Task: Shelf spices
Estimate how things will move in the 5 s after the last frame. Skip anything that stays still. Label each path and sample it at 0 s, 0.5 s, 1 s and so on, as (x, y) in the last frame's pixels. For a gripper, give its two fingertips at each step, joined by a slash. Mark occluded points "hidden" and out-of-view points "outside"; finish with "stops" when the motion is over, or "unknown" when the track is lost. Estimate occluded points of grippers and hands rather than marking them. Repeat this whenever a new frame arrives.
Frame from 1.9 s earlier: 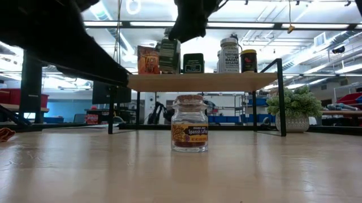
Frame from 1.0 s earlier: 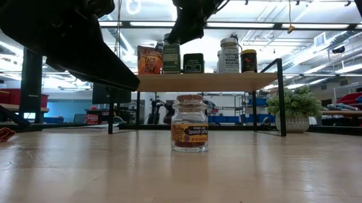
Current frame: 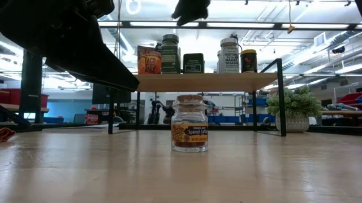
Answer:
glass saffron jar with cork lid: (189, 124) (189, 124) (189, 124) (189, 124) (173, 124) (161, 123) (159, 123) stops
robot's left gripper: (136, 87)/(138, 83) (137, 86)/(138, 82) (137, 85)/(139, 80) (141, 83)/(144, 77) (140, 83)/(142, 78) (140, 84)/(142, 79) (140, 84)/(142, 80) (140, 84)/(142, 80) (140, 84)/(142, 79) (134, 93)/(132, 92) (98, 59)/(79, 36)
robot's right gripper: (174, 19)/(178, 26) (225, 18)/(224, 27) (308, 7)/(291, 31) (269, 117)/(252, 120) (192, 126)/(190, 127) (186, 125)/(184, 127) (191, 123)/(188, 124) (172, 78)/(168, 100) (147, 42)/(151, 75) (152, 68)/(162, 84) (150, 60)/(163, 80)

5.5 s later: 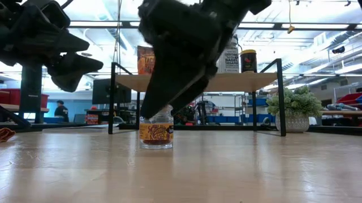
glass saffron jar with cork lid: (157, 123) (170, 126) (183, 129) (184, 129) (185, 129) (186, 116) (194, 82) (239, 47) (262, 35) (253, 53) (252, 60)
robot's right gripper: (146, 117)/(162, 121) (154, 116)/(161, 118) (199, 63)/(200, 67) (184, 47)/(184, 50) (176, 101)/(177, 100) (184, 152)/(183, 146) (182, 79)/(183, 80) (237, 15)/(240, 18) (249, 46)/(257, 47) (239, 54)/(249, 55) (238, 59)/(248, 60)

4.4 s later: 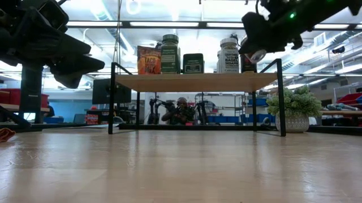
glass saffron jar with cork lid: (253, 52) (252, 58) (254, 60) (257, 53) (258, 58) (258, 63) stops
robot's left gripper: (102, 63)/(89, 48) (102, 63)/(89, 48) (102, 63)/(89, 48) (102, 63)/(89, 48) (102, 63)/(89, 48) (102, 63)/(89, 48) (102, 63)/(89, 48) (102, 63)/(89, 48) (102, 63)/(89, 48) (100, 62)/(85, 41) (85, 29)/(54, 4)
robot's right gripper: (240, 52)/(249, 54) (238, 58)/(248, 59) (238, 59)/(248, 60) (242, 44)/(250, 45) (243, 55)/(251, 55) (243, 57)/(251, 57) (242, 58)/(251, 58) (241, 30)/(250, 33) (260, 17)/(260, 18) outside (343, 33)/(334, 39)

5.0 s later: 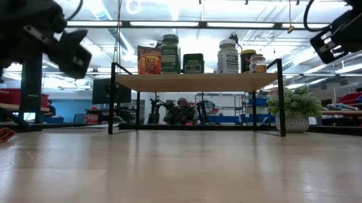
robot's left gripper: (84, 30)/(54, 5) (95, 33)/(67, 14) (118, 61)/(106, 50) (109, 36)/(92, 22) (126, 34)/(116, 22) (129, 41)/(126, 31) (112, 39)/(107, 28) (100, 45)/(94, 35) (93, 47)/(82, 36) (93, 53)/(82, 42) (94, 46)/(83, 35)
robot's right gripper: (343, 34)/(334, 39) (323, 38)/(318, 41) (326, 52)/(321, 55) (326, 49)/(322, 52) (327, 48)/(323, 51) (327, 47)/(323, 50) (330, 47)/(325, 50) stops

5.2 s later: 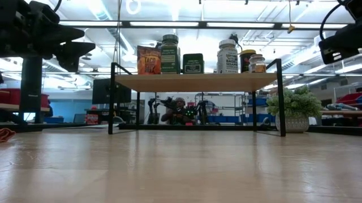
robot's right gripper: (329, 43)/(324, 45) (317, 50)/(313, 52) (306, 53)/(303, 55) (301, 71)/(298, 72) (302, 71)/(299, 72) (302, 72)/(299, 73) (297, 85)/(295, 86) (292, 72)/(290, 74) stops

